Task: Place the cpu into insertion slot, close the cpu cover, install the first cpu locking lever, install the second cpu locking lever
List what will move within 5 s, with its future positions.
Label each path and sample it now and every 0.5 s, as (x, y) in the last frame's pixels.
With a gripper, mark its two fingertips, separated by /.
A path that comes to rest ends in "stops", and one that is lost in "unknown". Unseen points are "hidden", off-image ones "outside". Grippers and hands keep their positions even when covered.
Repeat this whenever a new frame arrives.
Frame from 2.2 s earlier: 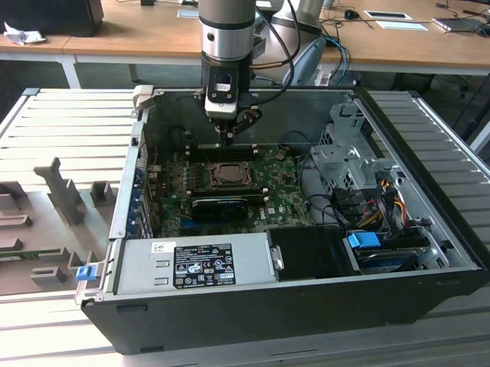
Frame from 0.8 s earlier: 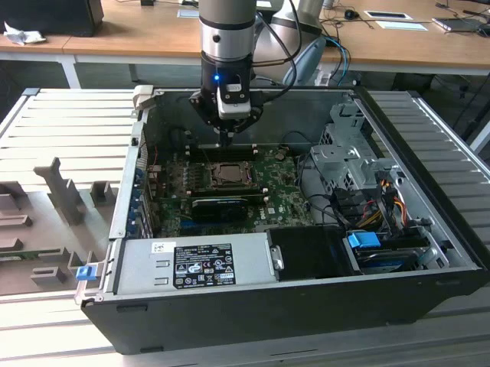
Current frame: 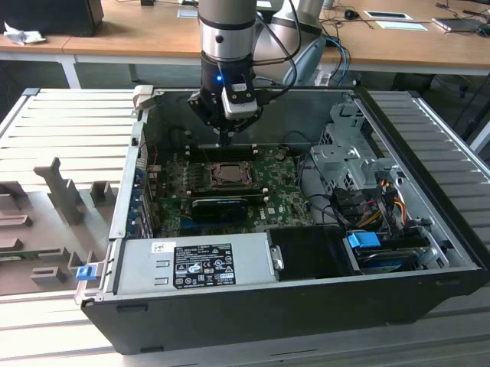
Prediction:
gripper: (226, 151)/(226, 151) (226, 151)/(225, 151) (225, 151)/(225, 151) (225, 151)/(225, 151) (225, 151)/(224, 151) (224, 151)/(224, 151) (224, 151)/(223, 151) (223, 151)/(223, 151) (217, 151)/(217, 151) (203, 152)/(203, 152) (194, 154)/(193, 154)

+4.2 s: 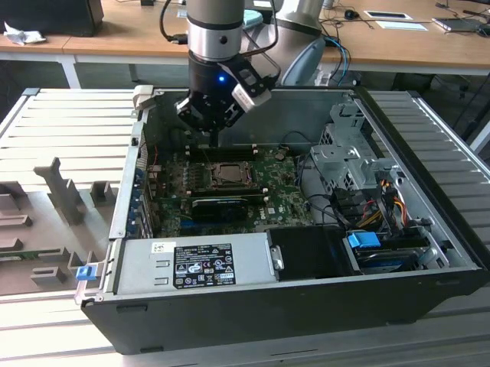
gripper: (213, 151)/(212, 152) (198, 153)/(198, 153) (193, 154)/(193, 154) (194, 155)/(193, 155) (193, 154)/(193, 154) (193, 151)/(192, 151) (195, 151)/(195, 151) (197, 151)/(197, 151) stops

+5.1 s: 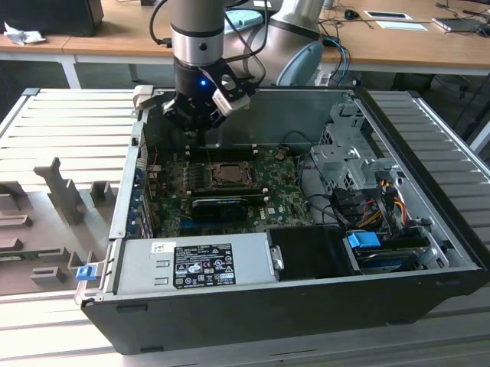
metal CPU locking lever: (208, 151) (209, 151) (211, 152) (216, 153) (221, 154) (225, 155) stops
gripper: (201, 151)/(200, 151) (202, 151)/(201, 151) (204, 151)/(203, 151) (206, 150)/(206, 150) (211, 150)/(211, 151) (218, 151)/(217, 151) (219, 151)/(218, 151) (220, 156)/(219, 156) (222, 156)/(222, 156) stops

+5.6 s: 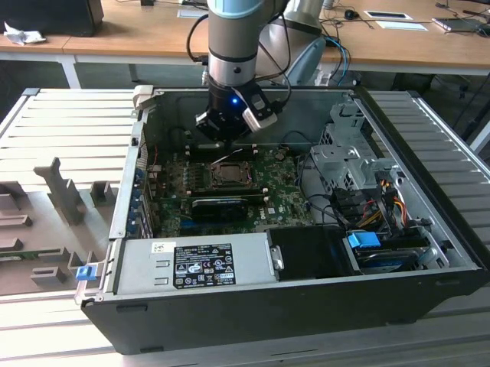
gripper: (228, 158)/(228, 158) (230, 158)/(230, 159) (233, 159)/(233, 159) (235, 160)/(235, 160) (237, 161)/(237, 161) (238, 162)/(237, 162) stops

